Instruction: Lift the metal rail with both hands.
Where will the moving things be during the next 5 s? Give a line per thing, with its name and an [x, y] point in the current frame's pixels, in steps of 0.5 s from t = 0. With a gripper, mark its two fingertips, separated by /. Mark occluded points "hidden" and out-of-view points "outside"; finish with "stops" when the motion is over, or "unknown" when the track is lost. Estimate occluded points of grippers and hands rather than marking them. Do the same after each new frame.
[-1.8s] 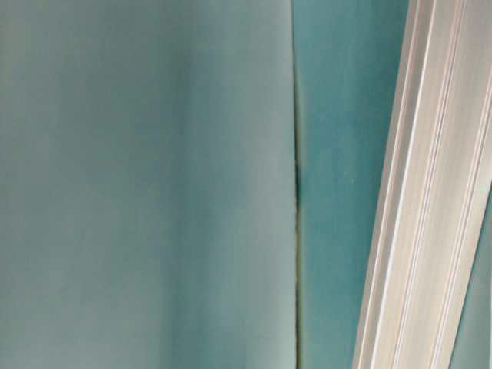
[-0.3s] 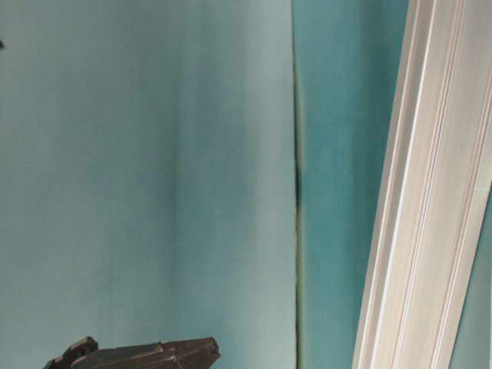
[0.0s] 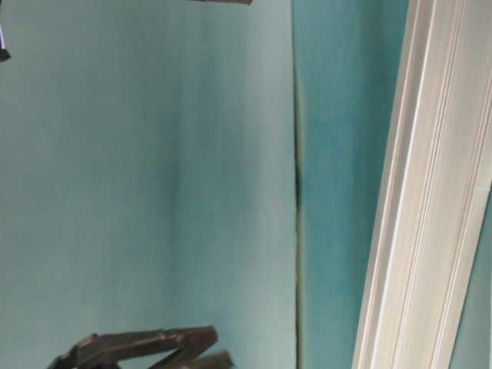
silver metal rail: [432, 187] [432, 187] [432, 187] [432, 187] [432, 187] [432, 187] [431, 186] [431, 186] [429, 188] [384, 188] [272, 186]
left gripper: [216, 334]/[232, 360] [269, 314]/[307, 359] [319, 316]/[364, 363] [345, 325]/[389, 366] [371, 335]/[414, 367] [381, 337]/[423, 367] [386, 337]/[428, 364] [391, 337]/[432, 360] [389, 338]/[430, 362] [350, 340]/[389, 366] [256, 343]/[289, 367]

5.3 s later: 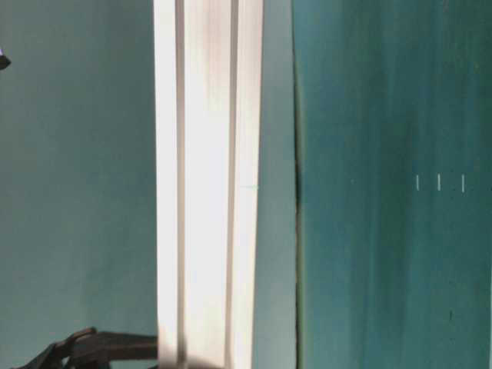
silver metal rail: [208, 186] hidden hidden hidden hidden hidden hidden [145, 189] [260, 190] [348, 191] [396, 190]
left gripper: [194, 347]/[224, 367] outside outside outside outside outside outside [113, 367]/[135, 367] [238, 367]/[266, 367] [333, 367]/[364, 367] [379, 363]/[412, 367]
right gripper: outside outside outside outside outside outside outside [115, 0]/[137, 0] [232, 0]/[260, 0] [323, 0]/[354, 0] [373, 0]/[407, 0]

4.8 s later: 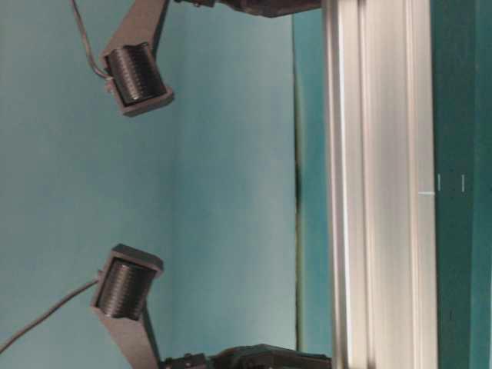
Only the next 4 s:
silver metal rail: [381, 191] [416, 188] [428, 189] [436, 187] stops
left gripper: [365, 366]/[398, 367] [396, 359]/[431, 367] [405, 359]/[440, 367] [411, 358]/[446, 367] [408, 359]/[446, 367] [401, 359]/[441, 367] [366, 355]/[404, 367] outside outside
right gripper: [357, 0]/[391, 0] [393, 0]/[428, 0] [410, 0]/[445, 0] [417, 0]/[451, 0] [416, 0]/[451, 0] [415, 3]/[451, 0] [402, 18]/[440, 0] [218, 60]/[226, 51] [80, 22]/[84, 16]

